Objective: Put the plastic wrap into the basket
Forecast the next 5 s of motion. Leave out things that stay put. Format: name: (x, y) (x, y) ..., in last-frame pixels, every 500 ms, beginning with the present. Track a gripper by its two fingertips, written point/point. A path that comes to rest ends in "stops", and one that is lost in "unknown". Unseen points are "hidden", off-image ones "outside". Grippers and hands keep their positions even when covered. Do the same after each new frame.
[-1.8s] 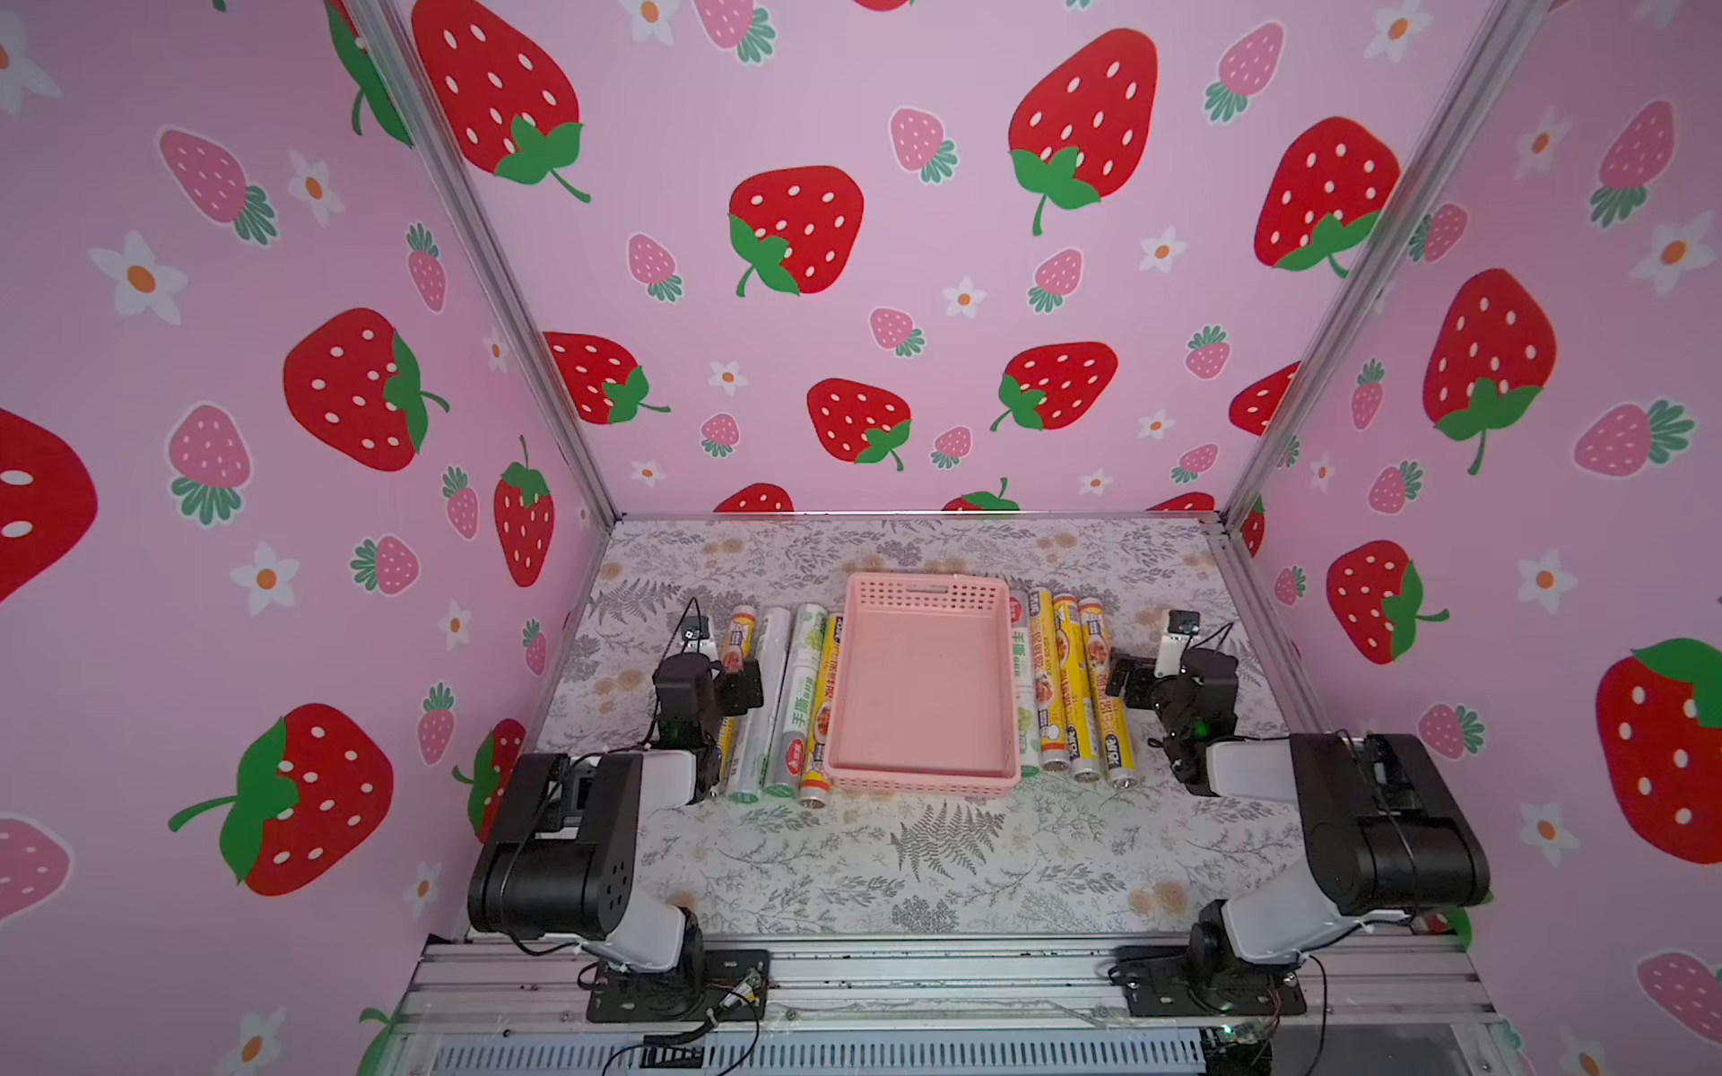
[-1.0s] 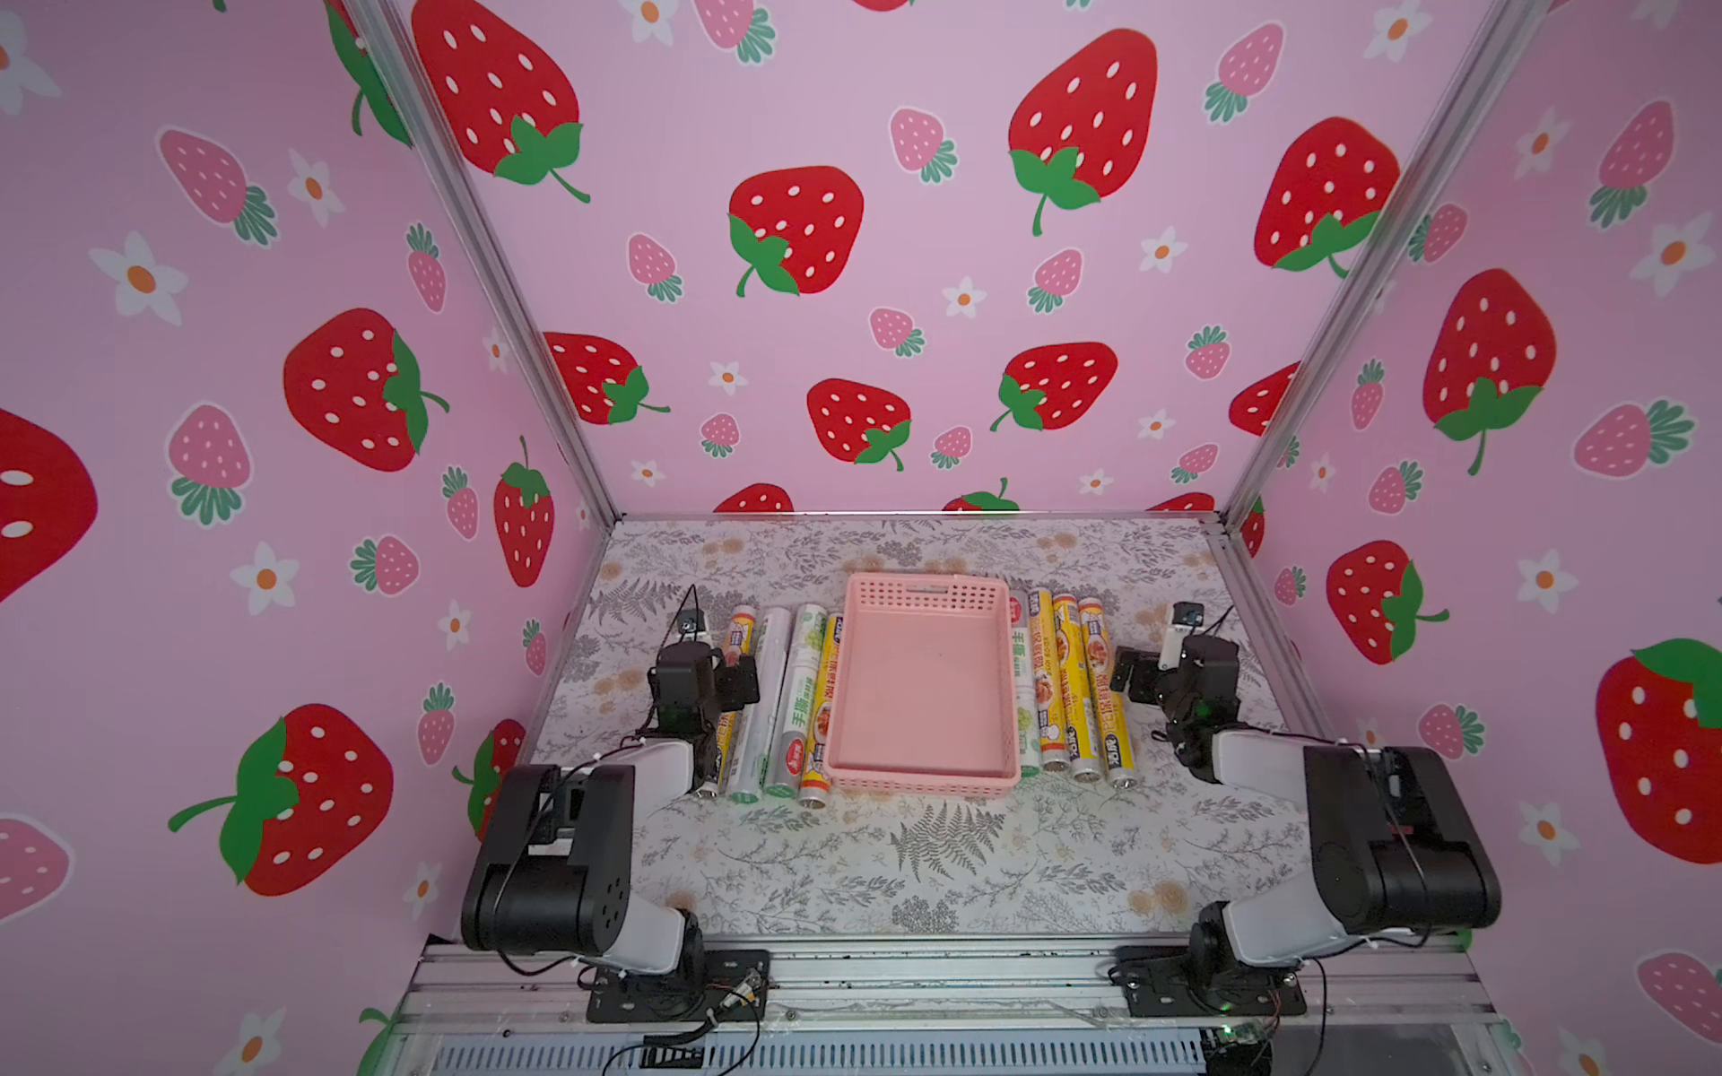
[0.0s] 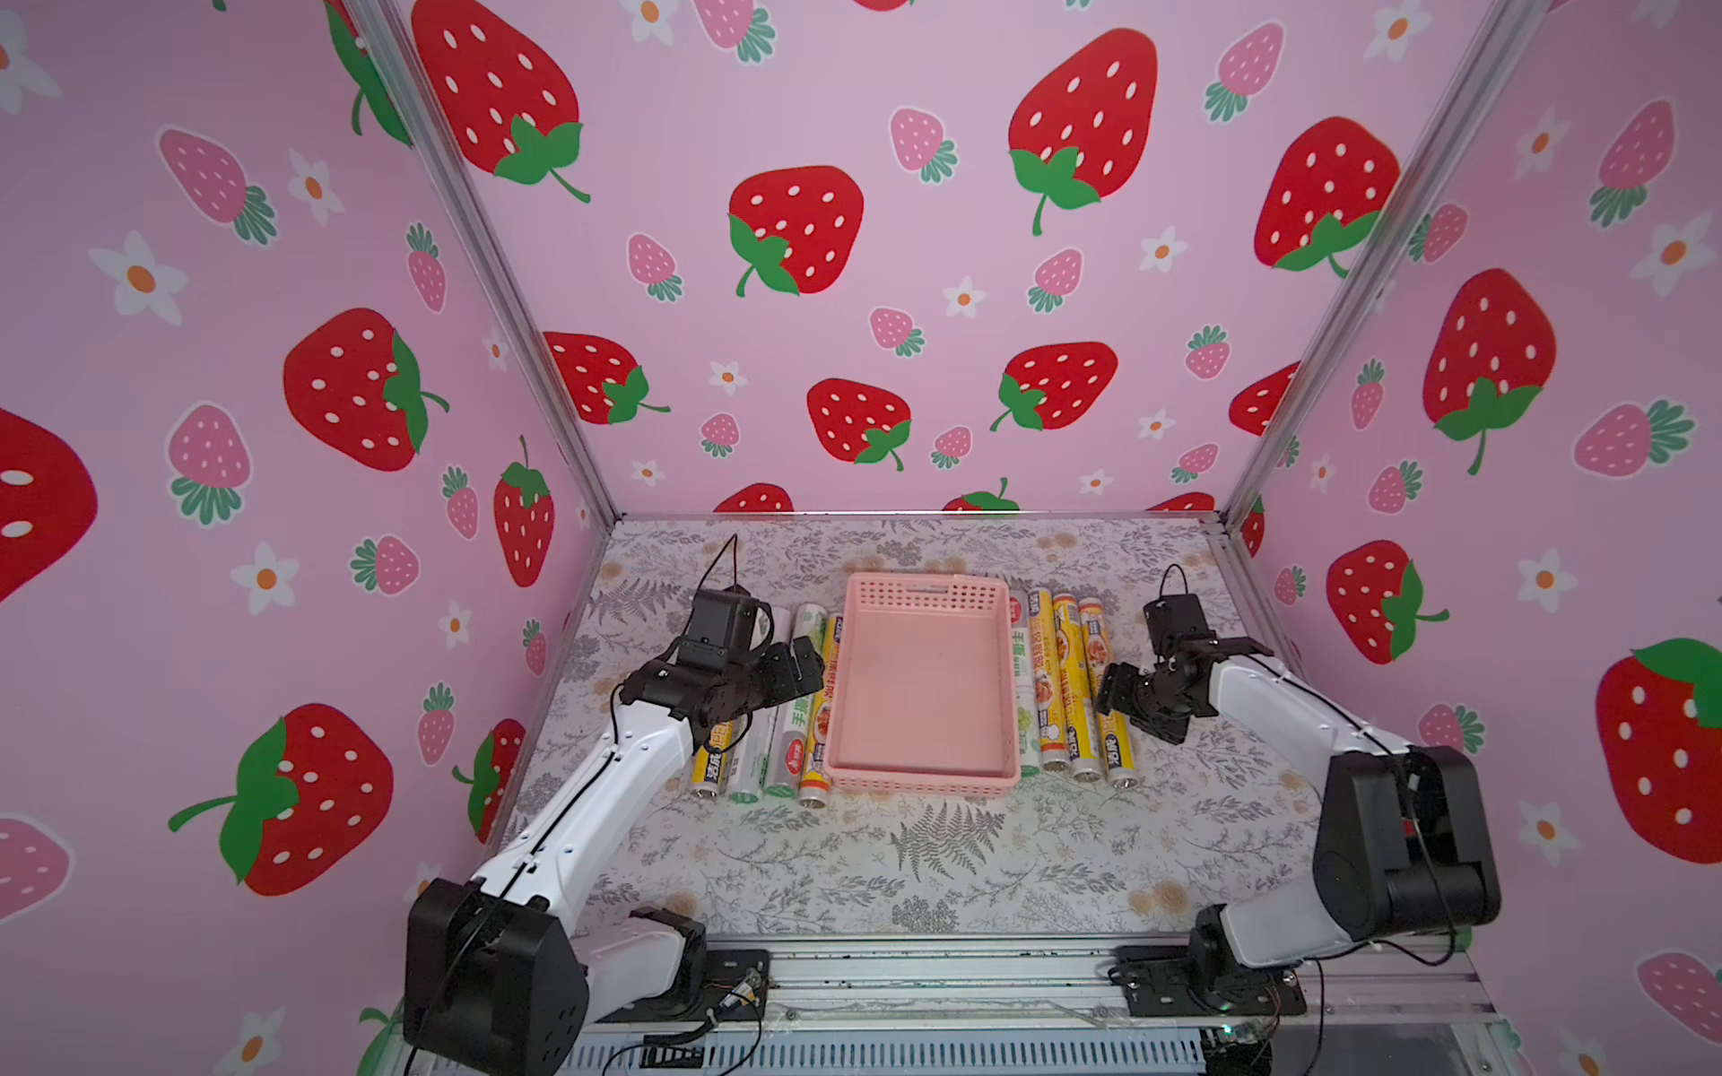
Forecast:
yellow wrap roll with black label: (1106, 689) (1106, 689) (1117, 690) (1127, 686) (1134, 659) (1054, 641) (996, 648) (975, 664) (971, 673) (971, 683) (971, 688)
robot's left gripper: (761, 680)/(821, 660) (761, 685)/(821, 664) (764, 687)/(824, 667) (776, 675)/(837, 656) (821, 654)/(879, 640) (848, 667)/(905, 653) (834, 685)/(893, 671) (826, 695)/(885, 679) (824, 702)/(883, 686) stops
robot's right gripper: (1095, 706)/(1139, 726) (1095, 700)/(1135, 716) (1099, 706)/(1133, 719) (1110, 708)/(1137, 717) (1111, 669)/(1137, 681) (1035, 638)/(1061, 648) (966, 656)/(993, 663) (952, 682)/(979, 688) (950, 691)/(976, 696) (948, 705)/(974, 709) (950, 692)/(988, 694)

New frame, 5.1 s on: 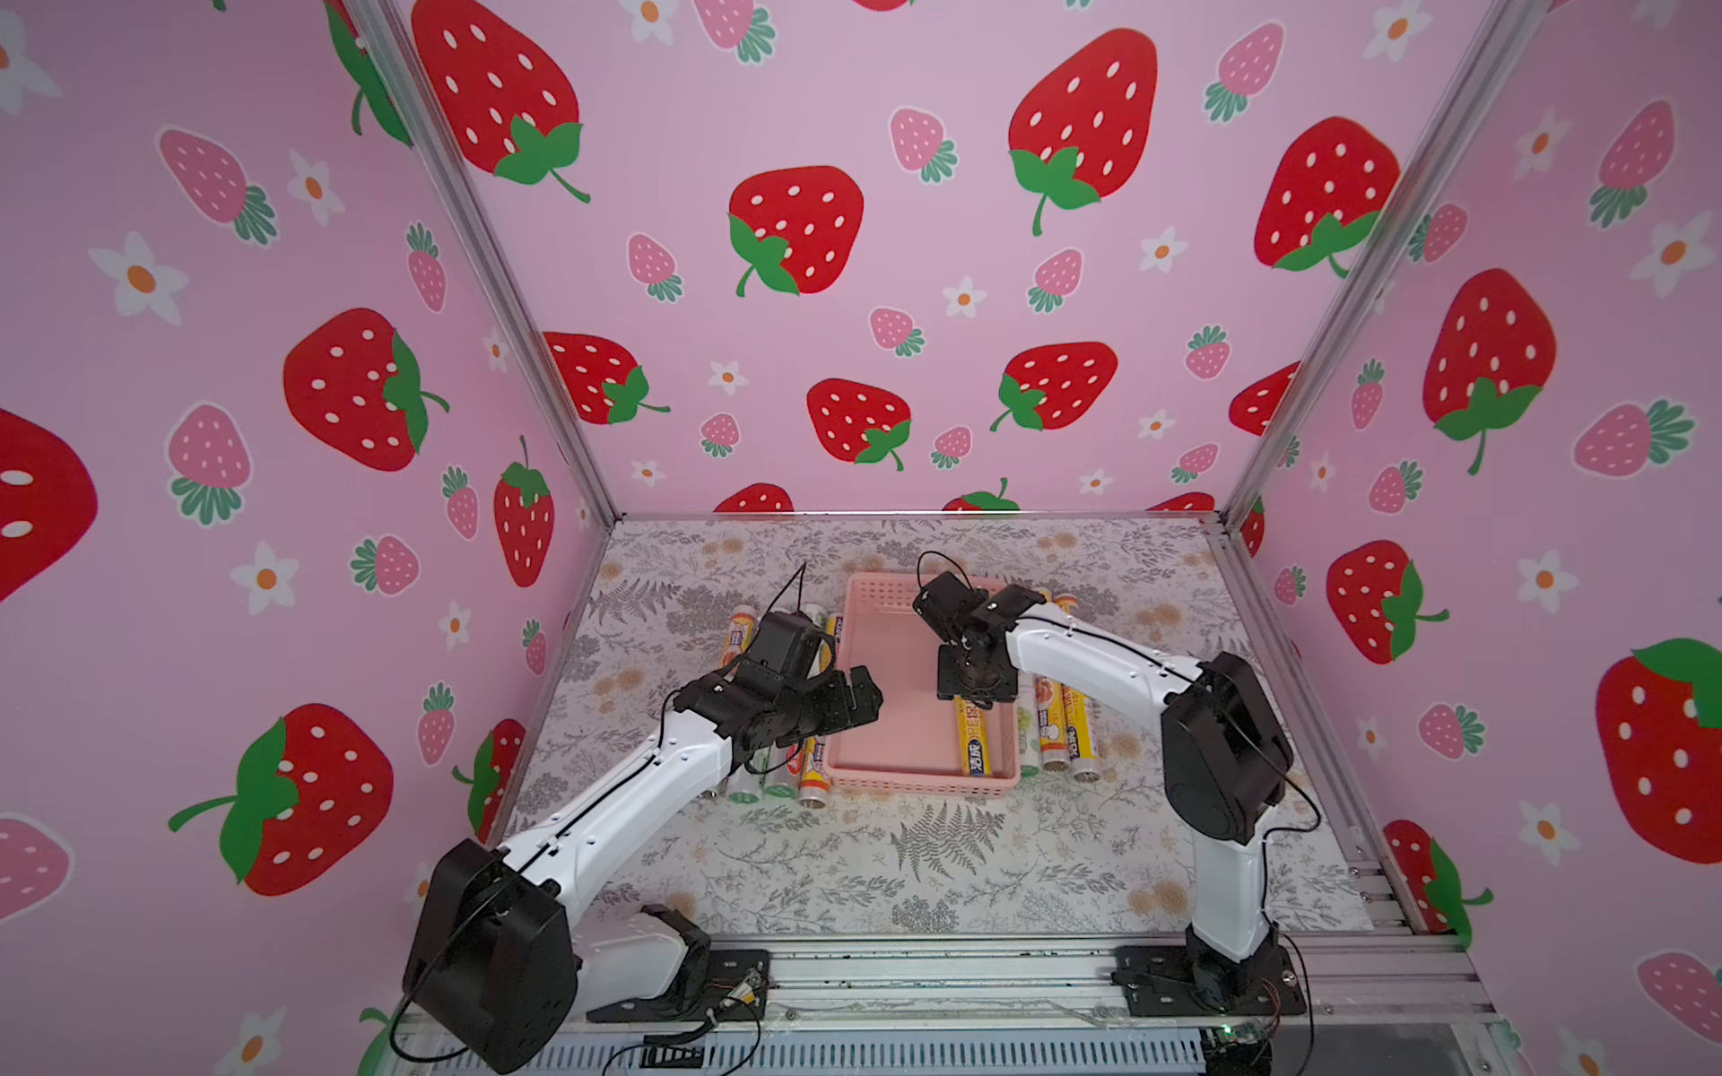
yellow wrap roll with white label: (1076, 686) (1076, 686) (1076, 686) (1076, 686) (1076, 686) (1076, 686) (1076, 686) (1082, 684) (1090, 681) (1101, 679) (1117, 640)
robot's left gripper: (821, 709)/(879, 693) (801, 723)/(860, 705) (800, 723)/(859, 705) (800, 724)/(859, 706) (807, 731)/(865, 714) (827, 730)/(887, 717) (827, 728)/(886, 714) (828, 729)/(887, 715) (837, 721)/(899, 709) (832, 710)/(894, 698) (854, 684)/(913, 671)
robot's right gripper: (951, 688)/(989, 691) (927, 685)/(954, 685) (938, 685)/(961, 685) (951, 675)/(973, 675) (947, 648)/(975, 649) (1082, 673)/(1121, 684) (1061, 705)/(1098, 715) (1072, 699)/(1107, 712) (1070, 697)/(1104, 709) (1081, 700)/(1106, 709) (1093, 654)/(1120, 664)

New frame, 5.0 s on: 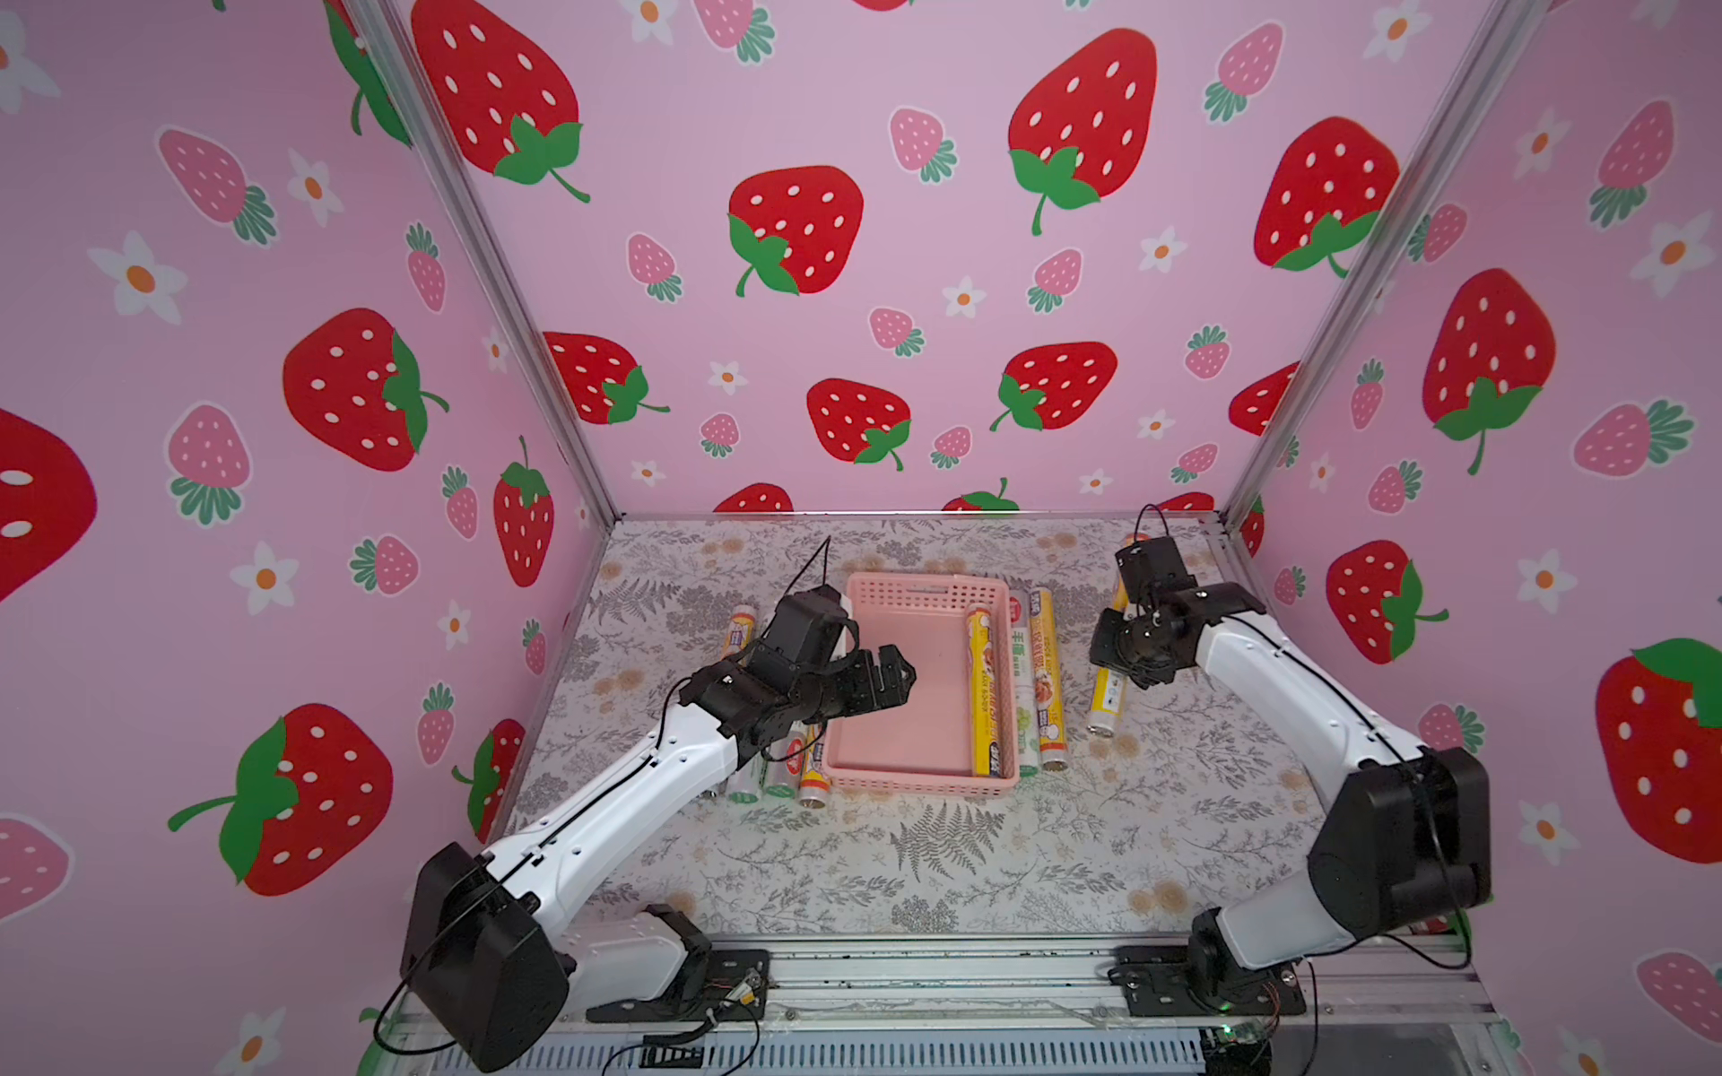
yellow wrap roll with white label: (1117, 640) (1015, 645) (950, 656) (949, 666) (947, 676) (949, 684) stops
robot's left gripper: (854, 684)/(913, 671) (839, 681)/(896, 668) (793, 726)/(851, 710) (797, 730)/(855, 713) (802, 729)/(860, 712) (805, 727)/(863, 712) (805, 728)/(864, 712) (796, 734)/(855, 719) (787, 745)/(847, 729) (790, 751)/(849, 735) (810, 745)/(869, 730)
robot's right gripper: (1093, 654)/(1120, 664) (979, 644)/(1007, 649) (932, 672)/(958, 678) (926, 681)/(952, 685) (926, 696)/(952, 701) (930, 710)/(957, 714) (939, 706)/(978, 709) (922, 670)/(961, 669) (939, 688)/(977, 684) (953, 675)/(990, 674) (1043, 660)/(1083, 669)

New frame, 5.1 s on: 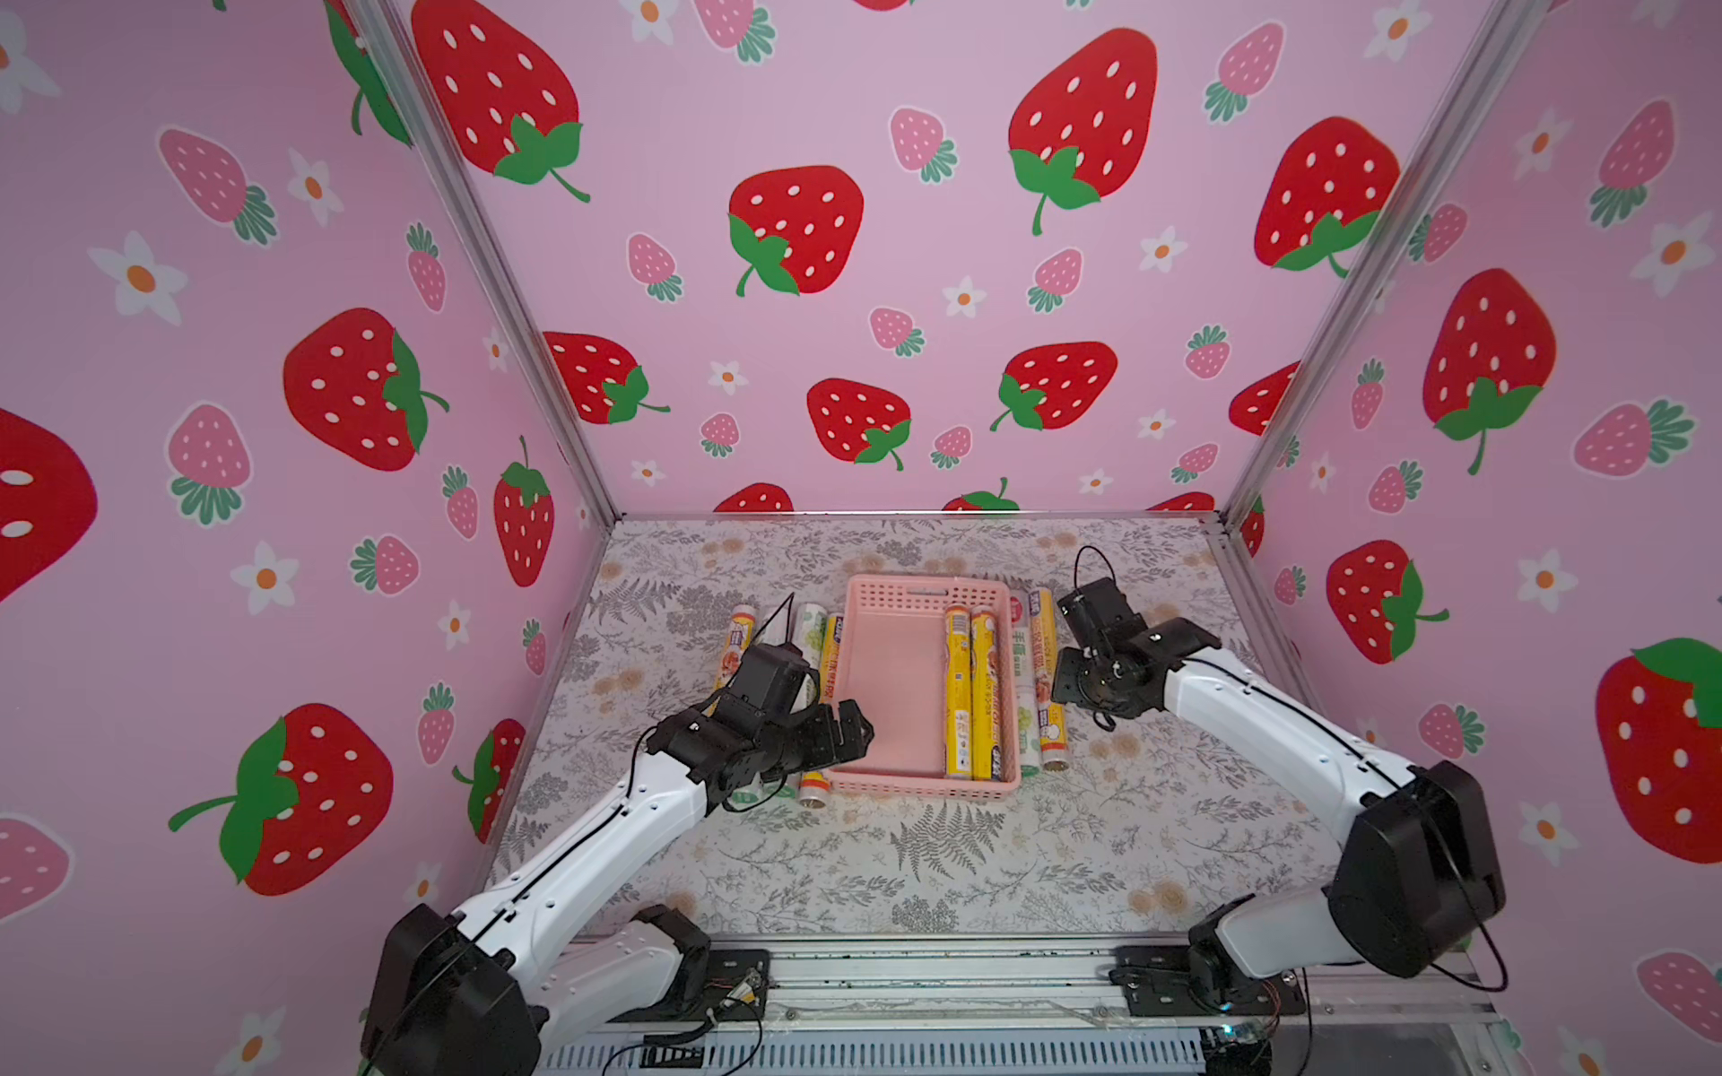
yellow wrap roll with red print: (1047, 678) (1047, 678) (1056, 678) (1068, 671) (1096, 617) (1022, 628) (971, 645) (935, 660) (928, 677) stops
robot's left gripper: (811, 743)/(871, 728) (796, 725)/(857, 706) (799, 723)/(859, 705) (797, 722)/(858, 703) (811, 667)/(873, 653) (823, 689)/(883, 676) (794, 725)/(856, 713) stops
robot's right gripper: (1057, 687)/(1097, 696) (1037, 714)/(1074, 722) (1048, 711)/(1083, 719) (1056, 710)/(1081, 715) (1074, 648)/(1099, 655) (993, 667)/(1019, 673) (933, 684)/(956, 690) (910, 694)/(933, 700) (902, 714)/(926, 720) (905, 726)/(929, 730) (909, 729)/(941, 732)

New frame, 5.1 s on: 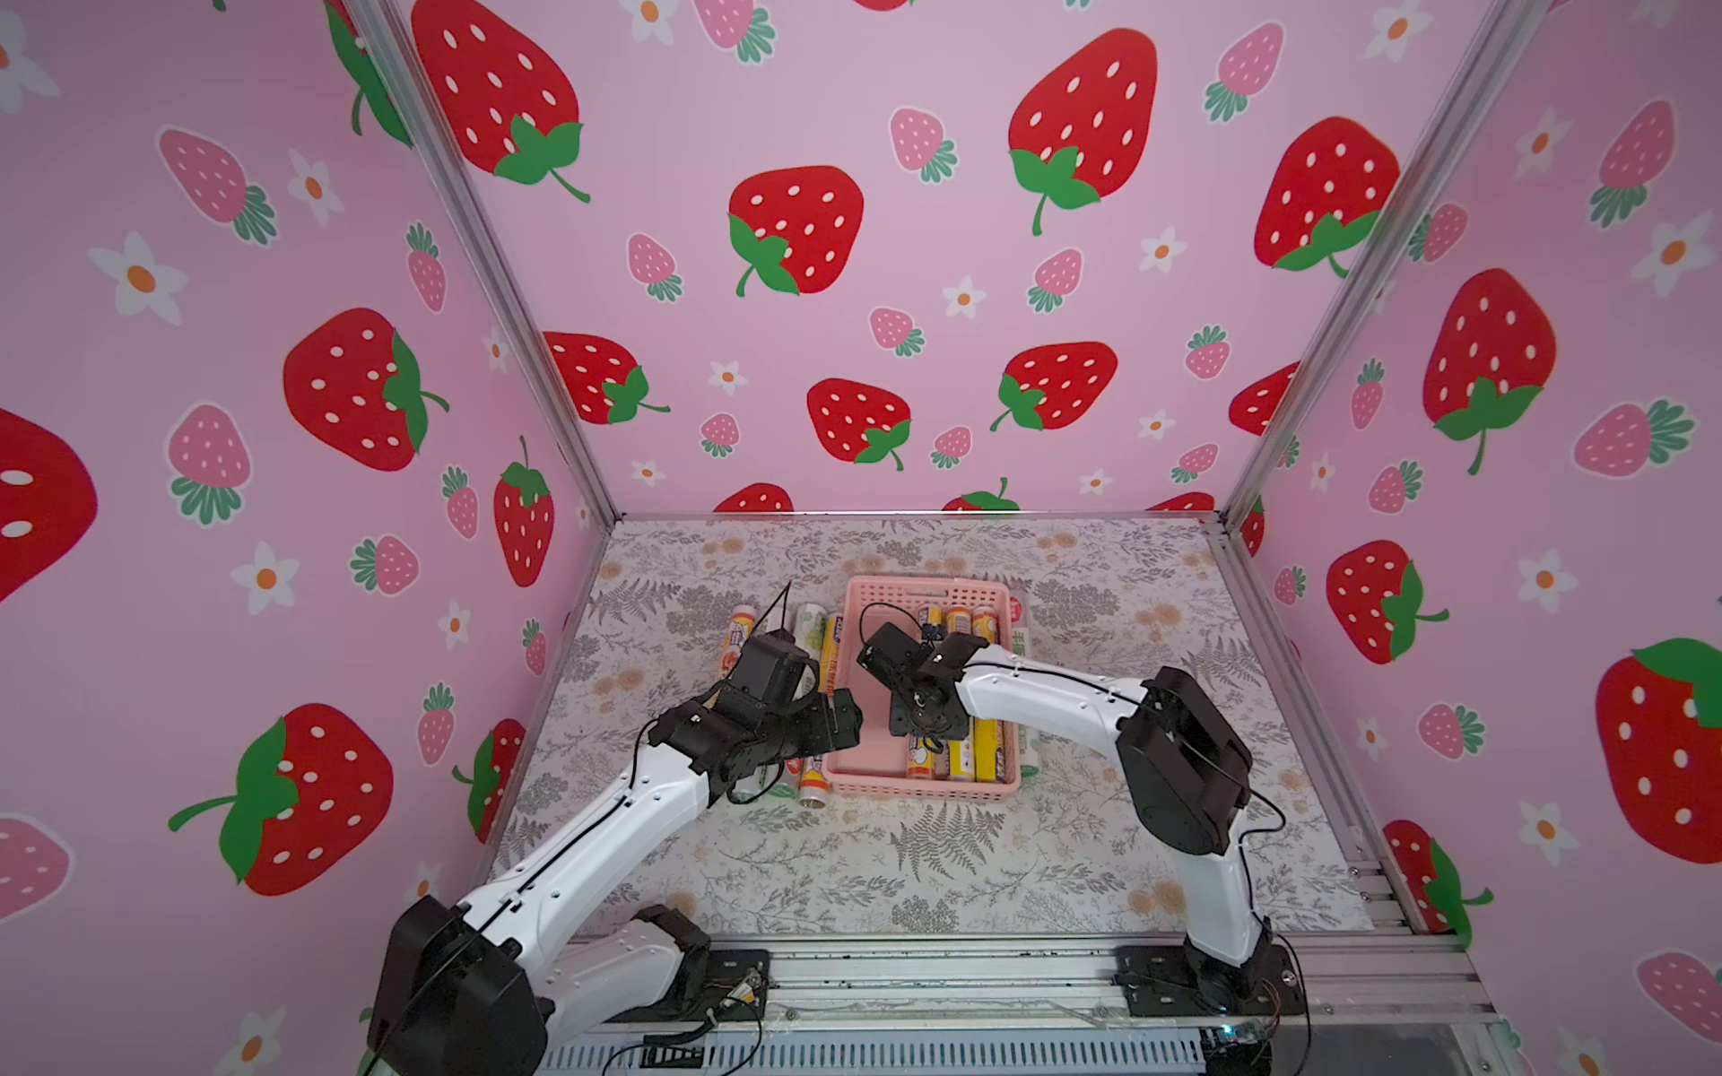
white and green wrap roll: (1023, 683) (1023, 683) (1023, 683) (1027, 683) (1032, 683) (1038, 683) (1041, 681) (1058, 685) (1083, 678) (1032, 661) (952, 646)
robot's left gripper: (798, 725)/(859, 712) (763, 738)/(824, 718) (763, 750)/(823, 728) (776, 756)/(836, 734) (797, 740)/(855, 722) (793, 739)/(851, 721) (794, 740)/(853, 723) (784, 735)/(845, 718) (713, 710)/(778, 686) (716, 711)/(776, 681) (736, 721)/(791, 690)
robot's right gripper: (906, 720)/(942, 723) (893, 675)/(933, 674) (905, 695)/(944, 691) (926, 672)/(967, 672) (1030, 682)/(1069, 691) (1017, 692)/(1054, 701) (1024, 697)/(1059, 706) (1045, 710)/(1082, 719) (1060, 712)/(1093, 720) (1023, 650)/(1059, 659) (910, 671)/(943, 678)

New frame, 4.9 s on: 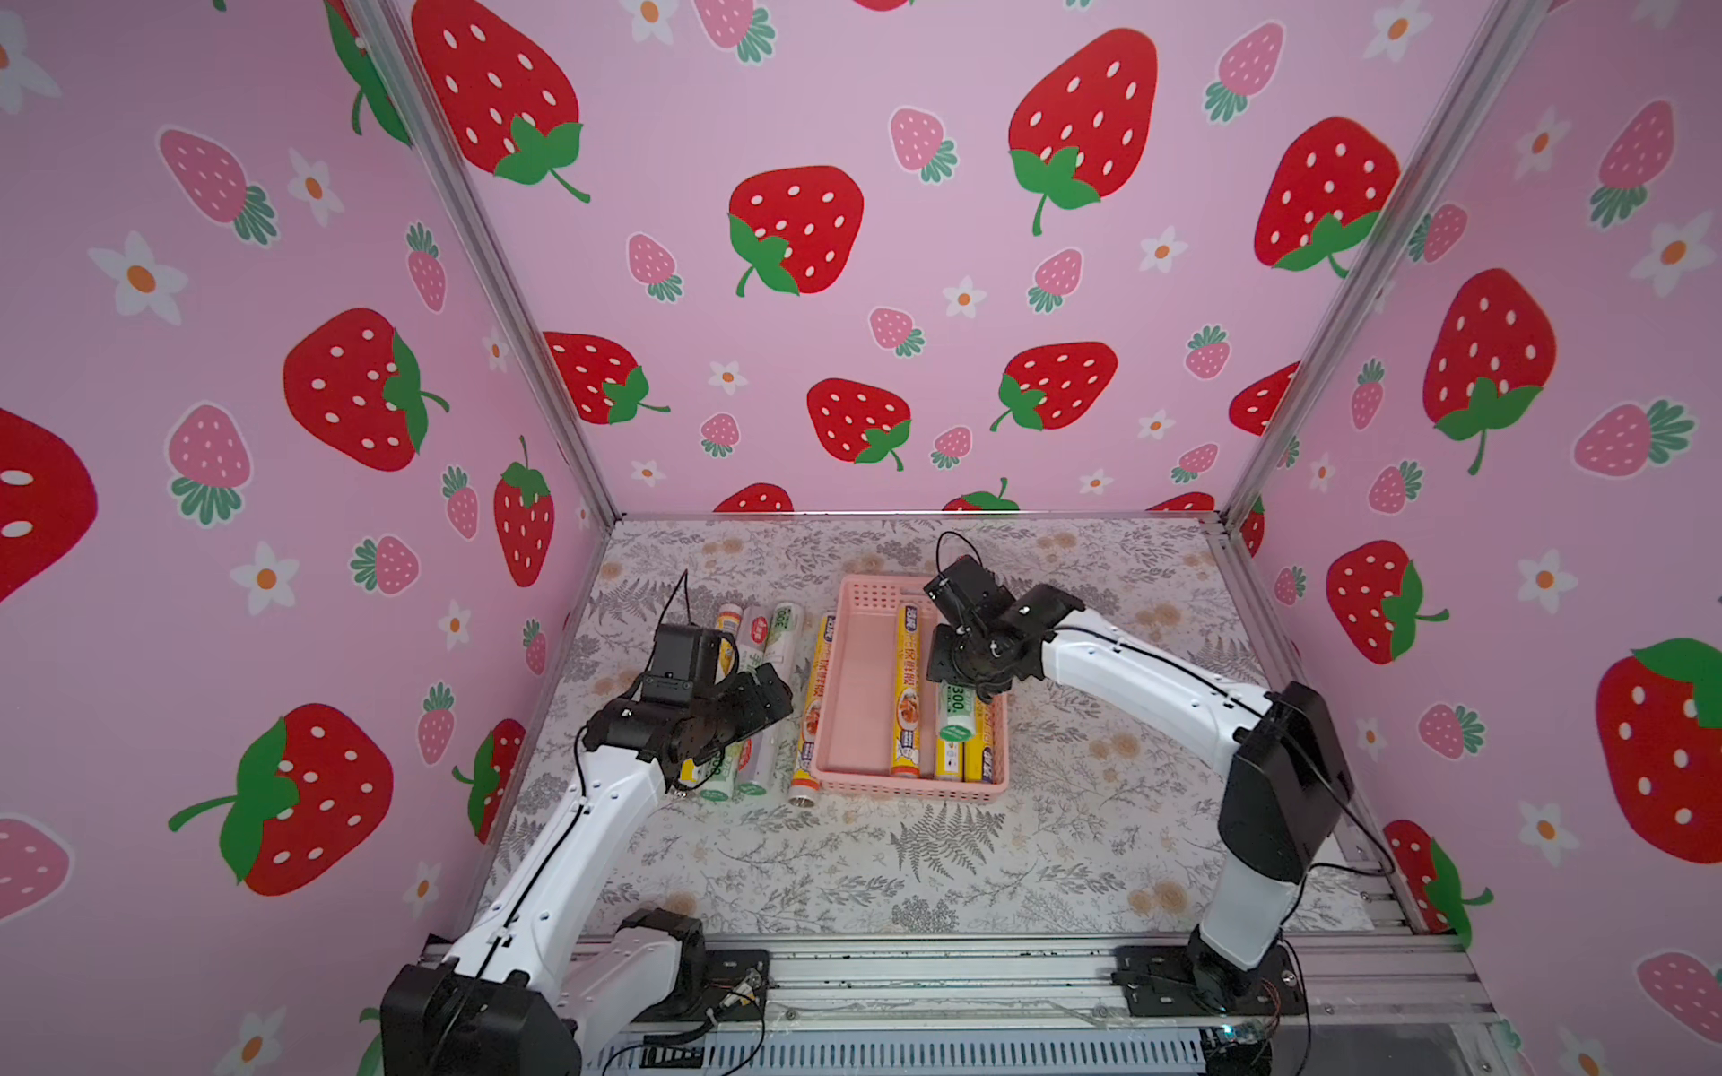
white and green wrap roll: (966, 646) (912, 646) (883, 662) (877, 681) (878, 686) (853, 686) stops
robot's left gripper: (732, 720)/(788, 689) (745, 724)/(800, 695) (746, 725)/(800, 695) (750, 722)/(804, 693) (759, 723)/(813, 695) (770, 727)/(824, 701) (746, 734)/(798, 715) (791, 725)/(837, 713) (832, 724)/(878, 713) (816, 709)/(871, 699) (785, 722)/(832, 717)
robot's right gripper: (932, 664)/(966, 671) (876, 666)/(907, 676) (849, 682)/(878, 693) (845, 703)/(875, 712) (850, 706)/(885, 713) (863, 677)/(897, 684) (918, 669)/(951, 674) (1000, 694)/(1029, 700) (1024, 702)/(1053, 709) (1035, 697)/(1064, 704) (1038, 692)/(1067, 698)

